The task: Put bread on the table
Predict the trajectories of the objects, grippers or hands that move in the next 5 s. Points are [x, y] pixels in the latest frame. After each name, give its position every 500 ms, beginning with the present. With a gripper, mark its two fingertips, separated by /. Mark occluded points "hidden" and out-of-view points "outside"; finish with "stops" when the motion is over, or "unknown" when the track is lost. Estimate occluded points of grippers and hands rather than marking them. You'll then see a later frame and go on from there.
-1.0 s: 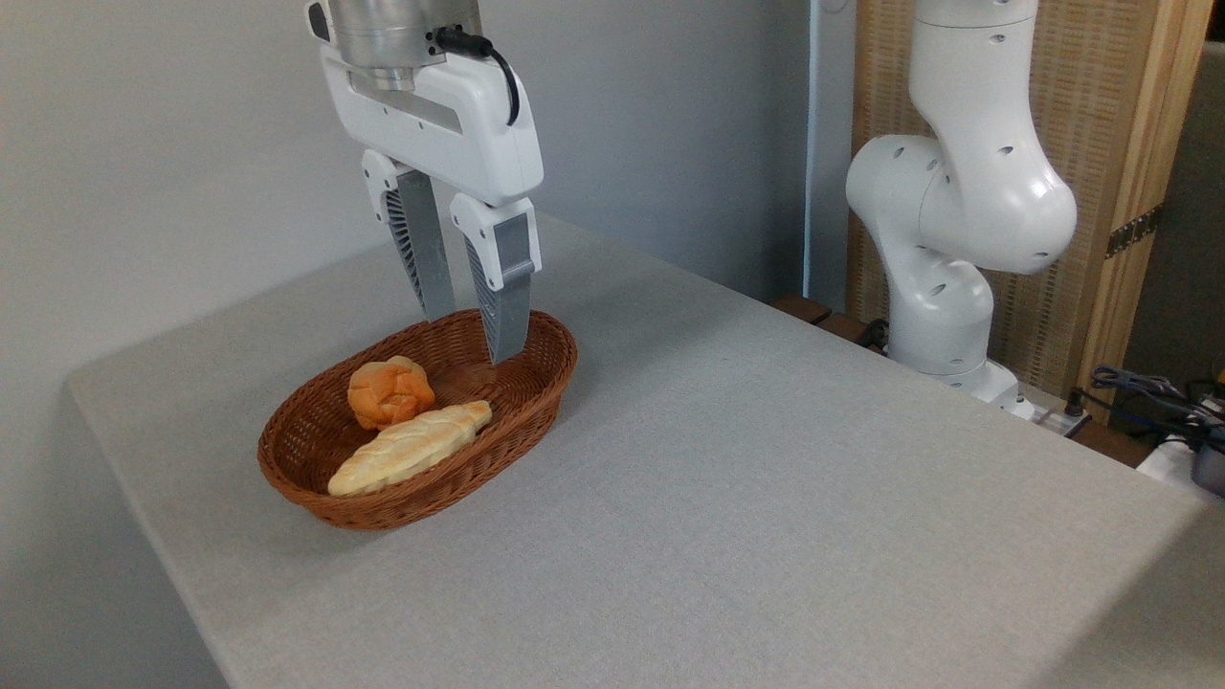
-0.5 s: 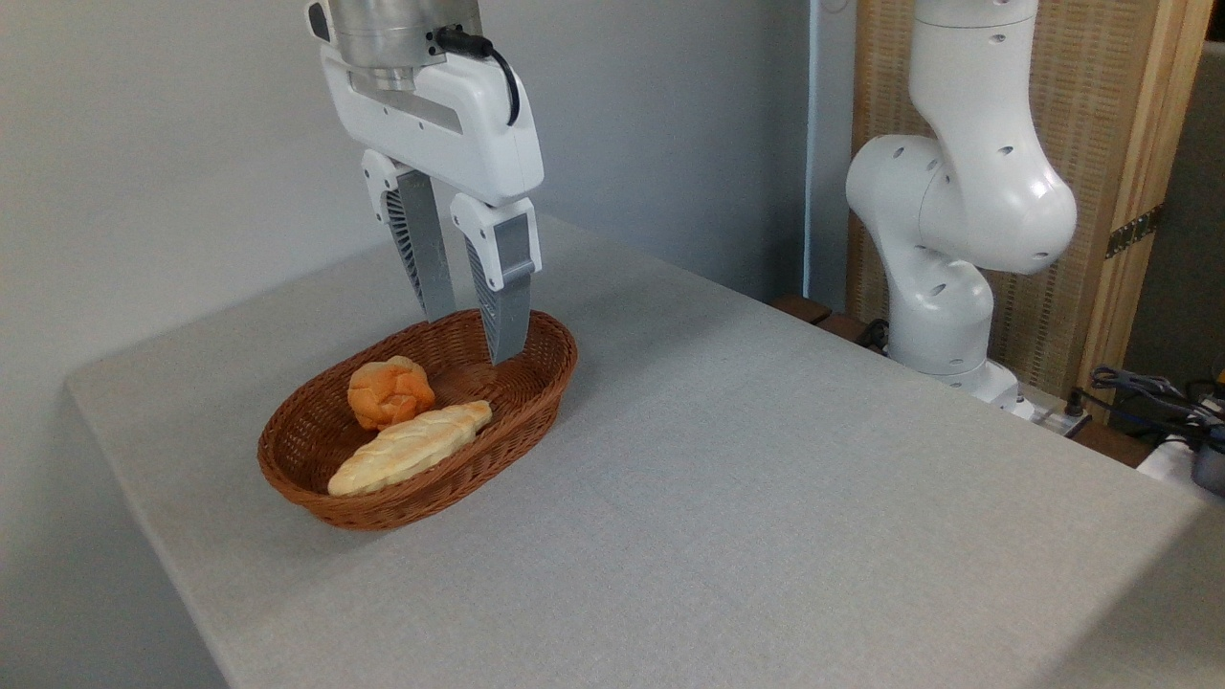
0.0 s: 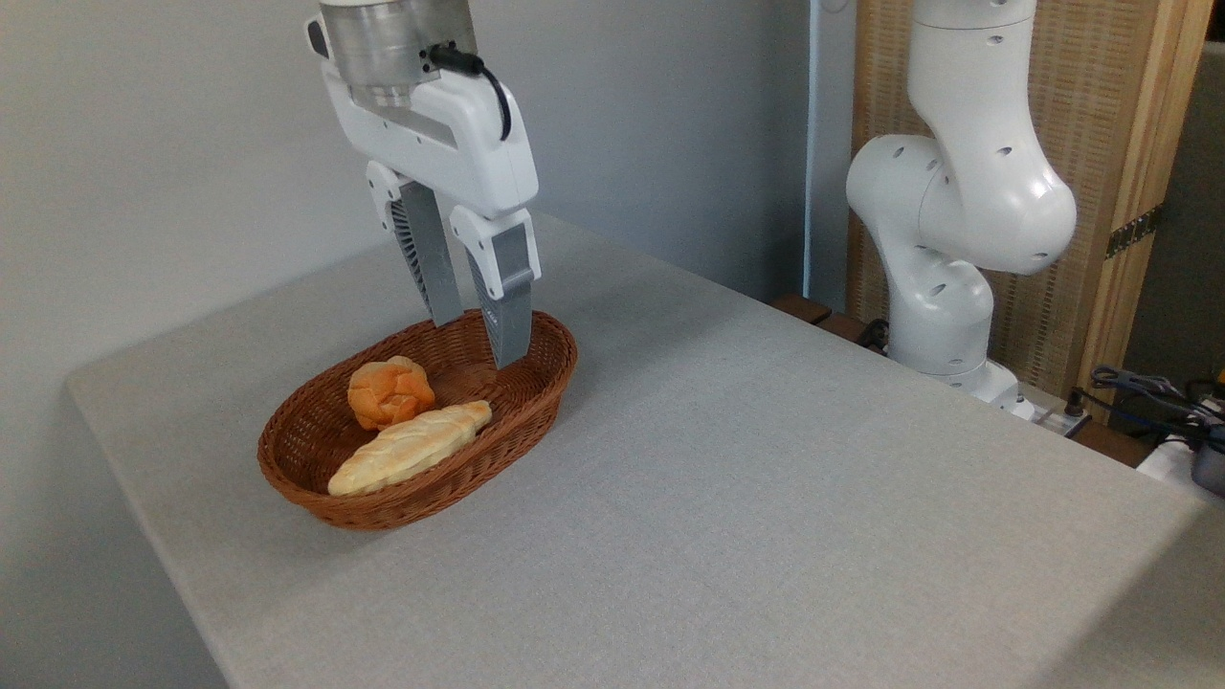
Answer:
round orange bread roll: [390, 394] [390, 394] [390, 394] [390, 395] [390, 396] [422, 415] [501, 462] [580, 509] [633, 645] [643, 672] [643, 672]
robot gripper: [446, 322]/[511, 364] [389, 325]/[444, 369] [374, 335]/[413, 381] [385, 358]/[417, 398] [381, 371]/[405, 403] [407, 387]/[426, 411] [476, 406]/[495, 426] [545, 425]/[565, 440] [486, 401]/[525, 426] [463, 329]/[538, 367] [450, 297]/[515, 335]

